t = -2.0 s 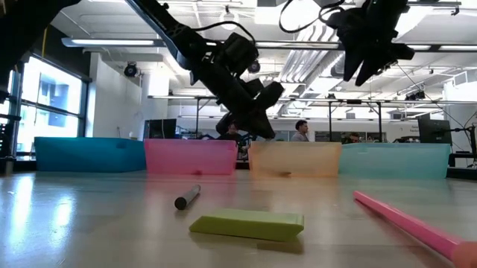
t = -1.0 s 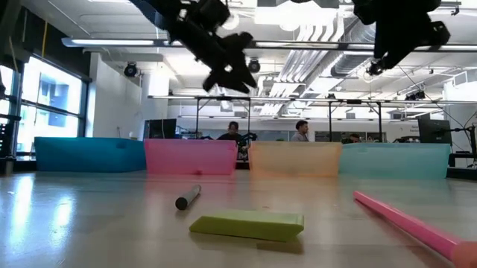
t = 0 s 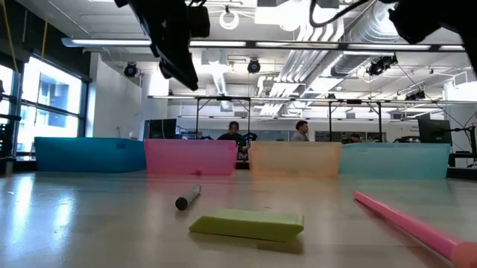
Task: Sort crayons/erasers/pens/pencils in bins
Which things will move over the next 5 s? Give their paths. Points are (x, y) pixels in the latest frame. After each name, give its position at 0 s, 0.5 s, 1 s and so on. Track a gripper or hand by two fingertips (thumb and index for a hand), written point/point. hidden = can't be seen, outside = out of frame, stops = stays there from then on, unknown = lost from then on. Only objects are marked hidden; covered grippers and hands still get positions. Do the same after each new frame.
pink eraser: hidden hidden hidden hidden hidden hidden hidden hidden (329, 132) (270, 109) (244, 98)
robot's left gripper: (196, 89)/(196, 82) (200, 87)/(201, 80) (200, 88)/(203, 82) (199, 89)/(203, 83) (194, 94)/(198, 88) (173, 107)/(176, 101) (172, 109)/(175, 104) (172, 109)/(175, 105) (155, 115)/(161, 109) (179, 103)/(186, 91) (211, 86)/(220, 71)
robot's right gripper: outside outside outside outside outside outside outside (471, 186)/outside (312, 122)/(320, 127) (253, 102)/(257, 106) (238, 95)/(241, 98)

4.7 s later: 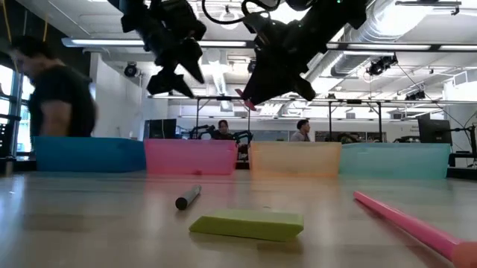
pink eraser: (246, 100) (242, 96) (238, 93) (236, 91) (236, 91) (228, 92) (190, 96) (152, 100) (120, 109) (113, 138) (111, 138)
robot's left gripper: (193, 96)/(202, 83) (214, 85)/(224, 71) (227, 84)/(237, 70) (231, 96)/(240, 85) (236, 90)/(240, 84) (238, 88)/(238, 87) (217, 96)/(218, 95) (156, 87)/(156, 87) (120, 113)/(121, 113) (115, 139)/(116, 139) (112, 140)/(119, 140)
robot's right gripper: (245, 100)/(249, 103) (236, 93)/(239, 95) (235, 90)/(238, 92) (235, 90)/(238, 92) (235, 90)/(238, 92) (235, 90)/(238, 92) (233, 79)/(243, 87) (236, 78)/(246, 85) (236, 78)/(246, 85) (236, 78)/(246, 86) (241, 85)/(250, 93)

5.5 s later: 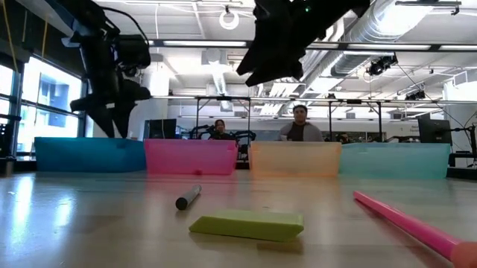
bystander's hand: outside outside outside outside (221, 138)/(224, 140) (211, 134)/(213, 137) (194, 130)/(196, 134) (178, 128)/(180, 134) (172, 122)/(171, 130) (177, 121)/(176, 127) (181, 119)/(179, 125)
robot's left gripper: (113, 139)/(123, 138) (139, 109)/(147, 105) (139, 93)/(147, 83) (120, 78)/(130, 64) (93, 63)/(105, 45) (96, 63)/(108, 46) (97, 70)/(108, 54) (94, 79)/(105, 65) stops
robot's right gripper: (238, 73)/(247, 84) (260, 47)/(261, 56) (286, 25)/(276, 38) outside outside/(276, 8) (350, 68)/(304, 69) (401, 155)/(335, 149) (419, 198)/(346, 189) (434, 229)/(372, 220) (412, 227)/(406, 226) (452, 217)/(450, 217)

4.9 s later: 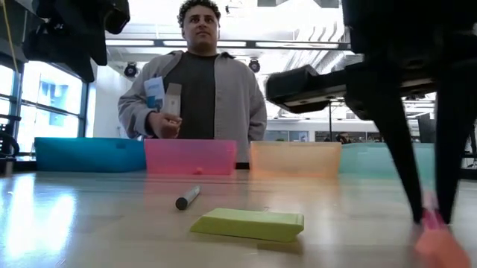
pink pencil with orange eraser cap: (437, 234) (366, 180) (295, 127) (228, 101) (207, 94) (200, 89) (202, 118) (206, 130) (207, 139) (208, 146) hidden
bystander's hand: (181, 119)/(179, 125) (182, 119)/(180, 125) (184, 120)/(181, 126) (183, 120)/(181, 126) (183, 120)/(181, 126) (183, 120)/(181, 126) (183, 120)/(181, 126) (183, 120)/(181, 126) (173, 117)/(172, 124) (164, 116)/(163, 123) (162, 117)/(160, 125)
robot's left gripper: (91, 79)/(102, 65) (94, 77)/(103, 63) (115, 65)/(123, 51) (125, 65)/(132, 56) (127, 66)/(133, 61) (131, 68)/(138, 63) (155, 74)/(163, 70) (162, 81)/(171, 78) (162, 82)/(171, 78) (162, 83)/(170, 78) (149, 77)/(155, 70)
robot's right gripper: (444, 220)/(443, 220) (436, 177)/(435, 177) (328, 134)/(328, 134) (236, 105)/(236, 105) (194, 88)/(194, 88) (199, 86)/(199, 86) (200, 113)/(200, 113) (205, 127)/(205, 127) (207, 145)/(207, 145) (205, 144)/(210, 146) (194, 125)/(202, 131)

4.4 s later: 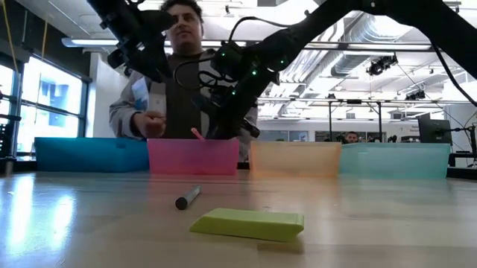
bystander's hand: (165, 115)/(164, 123) (162, 117)/(161, 124) (160, 119)/(158, 126) (156, 120)/(154, 127) (149, 119)/(147, 126) (151, 119)/(148, 126) (150, 118)/(147, 126) (163, 121)/(161, 127) (208, 124)/(206, 131) (253, 128)/(252, 135) (302, 133)/(303, 139)
robot's left gripper: (163, 82)/(171, 78) (152, 79)/(159, 74) (141, 70)/(146, 63) (139, 68)/(145, 57) (137, 68)/(145, 55) (164, 50)/(173, 31) (197, 12)/outside (198, 33)/(212, 15) (187, 66)/(203, 52) (171, 107)/(194, 95) (160, 152)/(189, 141)
robot's right gripper: (206, 145)/(208, 146) (197, 134)/(205, 140) (177, 89)/(185, 98) (231, 123)/(239, 127) (278, 113)/(280, 114) (313, 93)/(312, 94) (349, 80)/(349, 83) (355, 88)/(353, 90) (345, 89)/(349, 91) (343, 96)/(347, 97) (342, 99)/(346, 99)

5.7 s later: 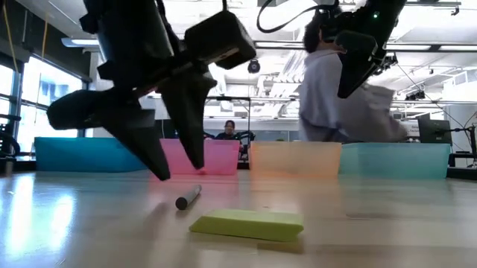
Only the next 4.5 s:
gray crayon: (188, 197) (188, 197) (171, 194) (183, 195) (209, 194) (298, 139) (319, 111) (304, 106) (288, 107) (277, 124)
bystander's hand: outside outside (476, 125)/(476, 133) (432, 125)/(432, 133) (357, 132)/(356, 138) (325, 136)/(323, 140) (309, 131)/(309, 136) (301, 129)/(299, 135) (293, 128)/(291, 134) (287, 126)/(285, 133)
robot's left gripper: (170, 175)/(199, 165) (175, 202)/(193, 197) (167, 213)/(169, 213) (185, 211)/(186, 211) (222, 189)/(224, 189) (306, 136)/(307, 135) (318, 113)/(318, 112) (309, 103)/(310, 102) (284, 108)/(285, 107) (274, 120)/(275, 120)
robot's right gripper: (340, 98)/(344, 98) (340, 98)/(343, 98) (341, 98)/(344, 98) (343, 96)/(345, 96) (349, 78)/(350, 80) (353, 64)/(355, 67) (353, 64)/(355, 67) (347, 61)/(351, 64) (344, 60)/(349, 63) (339, 60)/(346, 63)

